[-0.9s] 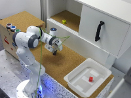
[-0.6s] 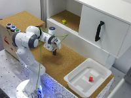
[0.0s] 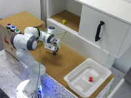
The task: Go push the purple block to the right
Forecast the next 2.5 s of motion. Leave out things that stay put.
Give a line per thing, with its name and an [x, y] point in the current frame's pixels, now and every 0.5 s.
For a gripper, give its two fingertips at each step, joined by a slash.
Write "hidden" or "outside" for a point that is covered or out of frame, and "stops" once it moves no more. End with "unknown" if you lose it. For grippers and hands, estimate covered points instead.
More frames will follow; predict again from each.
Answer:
purple block: [54, 54] [55, 54] [57, 54] [61, 55] [64, 56] [66, 58]
gripper: [52, 49]/[52, 49] [53, 50]/[53, 50] [55, 51]/[55, 51] [59, 52]/[59, 52] [64, 52]/[64, 52] [68, 53]/[68, 53]

